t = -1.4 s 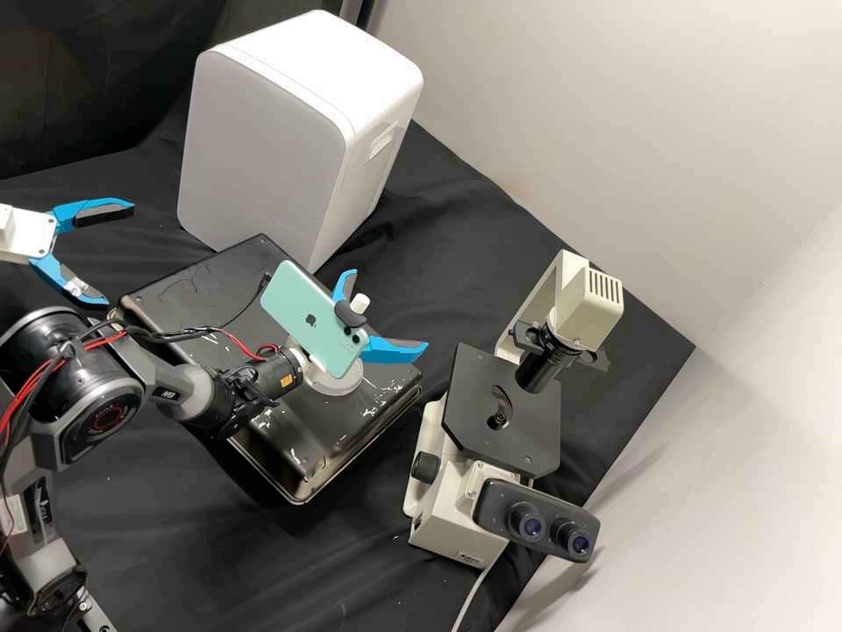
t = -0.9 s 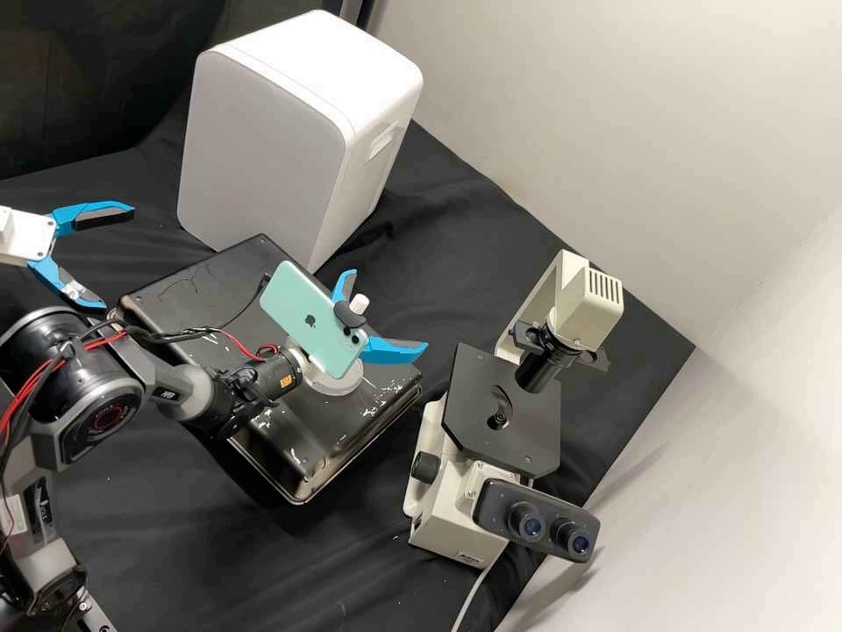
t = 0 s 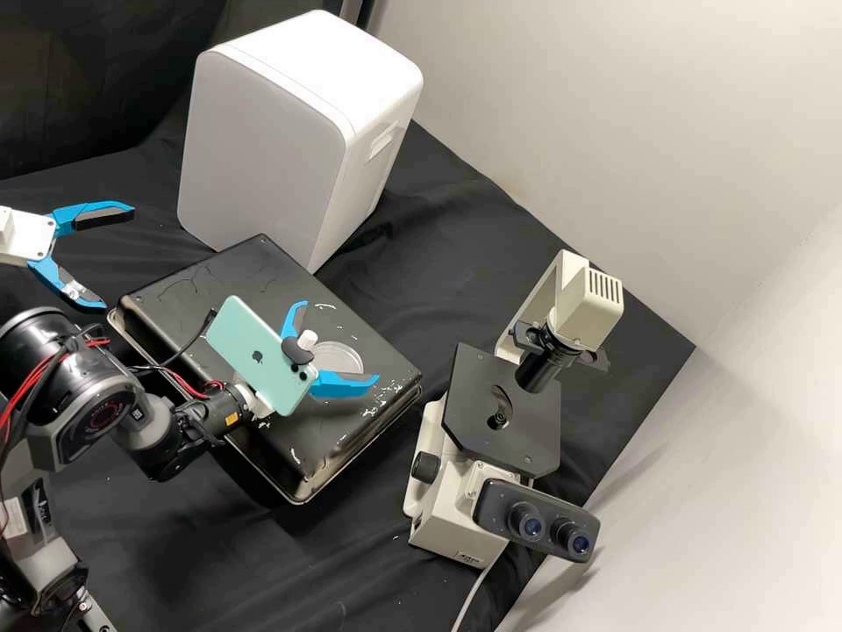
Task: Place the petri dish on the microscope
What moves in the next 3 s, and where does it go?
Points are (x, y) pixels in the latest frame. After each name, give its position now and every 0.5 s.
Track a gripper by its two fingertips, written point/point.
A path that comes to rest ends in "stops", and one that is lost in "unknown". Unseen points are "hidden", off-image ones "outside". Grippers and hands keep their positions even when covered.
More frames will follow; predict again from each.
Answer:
right gripper: (308, 302)/(379, 377) (308, 314)/(377, 387) (315, 317)/(381, 388) (325, 319)/(386, 388) (333, 321)/(390, 388) (337, 323)/(391, 387) (339, 324)/(392, 387)

